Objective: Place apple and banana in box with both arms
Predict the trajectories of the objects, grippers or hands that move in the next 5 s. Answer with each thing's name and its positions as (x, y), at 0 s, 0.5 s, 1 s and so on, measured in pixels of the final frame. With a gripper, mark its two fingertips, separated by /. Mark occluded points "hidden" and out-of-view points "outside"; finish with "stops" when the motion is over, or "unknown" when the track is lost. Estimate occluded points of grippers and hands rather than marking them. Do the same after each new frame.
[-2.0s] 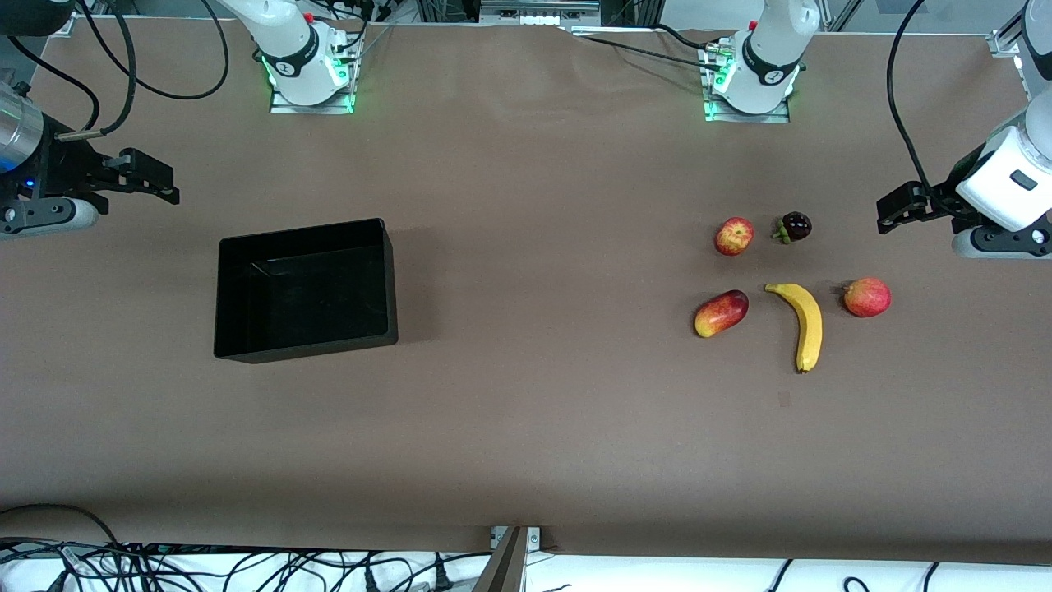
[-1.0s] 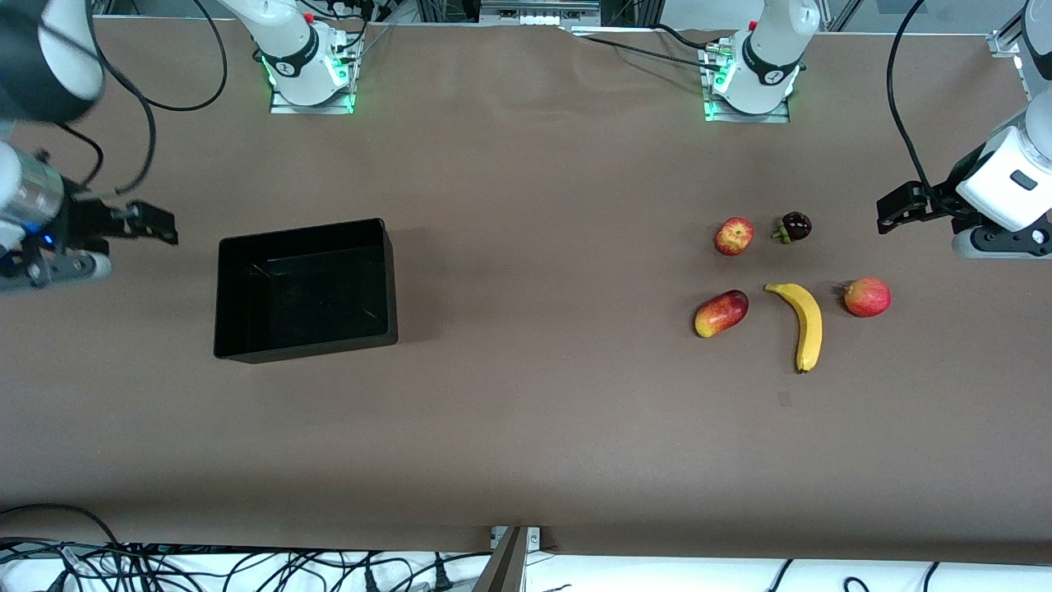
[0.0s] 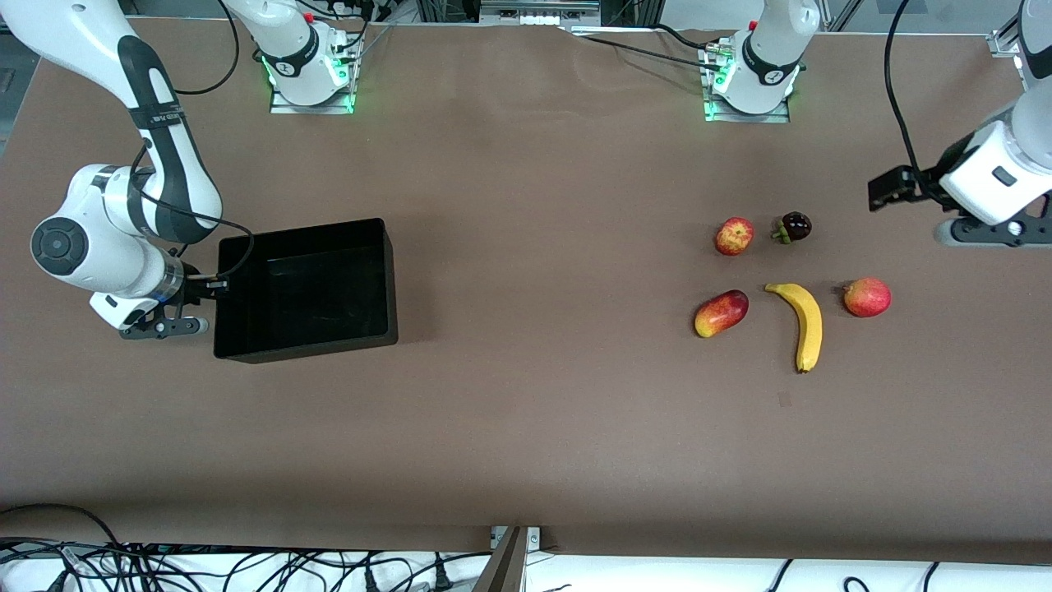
black box: (306, 291) (305, 295) (355, 302) (472, 292) (558, 272) (578, 271) stops
red-yellow apple: (733, 237) (733, 237) (733, 237) (733, 237) (733, 237) (737, 238) hidden hidden hidden hidden (618, 240)
robot's left gripper: (873, 205)/(940, 205) (818, 200)/(877, 203) (775, 237)/(825, 240) (728, 232)/(772, 233) (718, 229)/(760, 231) (723, 237)/(756, 238) (728, 234)/(762, 235) (657, 230)/(694, 228) (601, 241)/(633, 235) (596, 246)/(635, 238) (632, 240)/(680, 228)
robot's right gripper: (193, 300)/(235, 297) (217, 295)/(223, 294) (242, 307)/(244, 306) (382, 288)/(384, 288) (477, 263)/(479, 263) (494, 266)/(497, 266) (476, 278)/(501, 277) (359, 299)/(412, 300) (210, 242)/(269, 241) (124, 213)/(185, 209) (116, 223)/(179, 218)

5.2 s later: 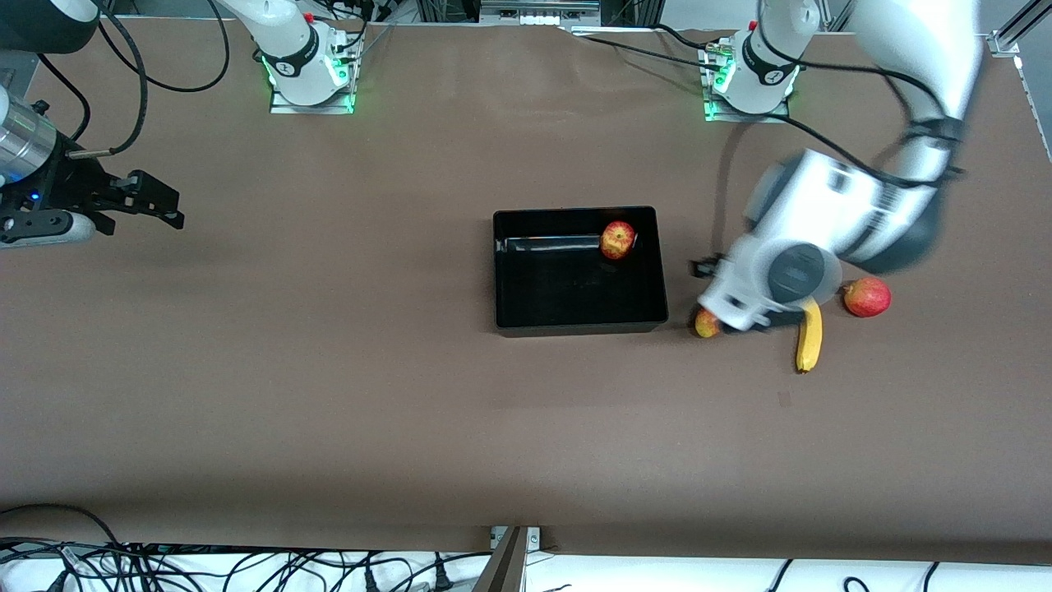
yellow banana: (802, 324) (802, 324) (802, 324) (803, 322) (796, 308) (686, 274) (595, 260) (579, 266) (562, 272) stops
robot's left gripper: (706, 263)/(758, 254) (788, 318)/(838, 321) (792, 319)/(838, 326) (801, 320)/(823, 326) (806, 314)/(824, 319) (705, 279)/(722, 285) (555, 254)/(572, 258) (558, 268)/(580, 272) (623, 274)/(675, 276) (800, 242)/(865, 249) (896, 218)/(964, 216)

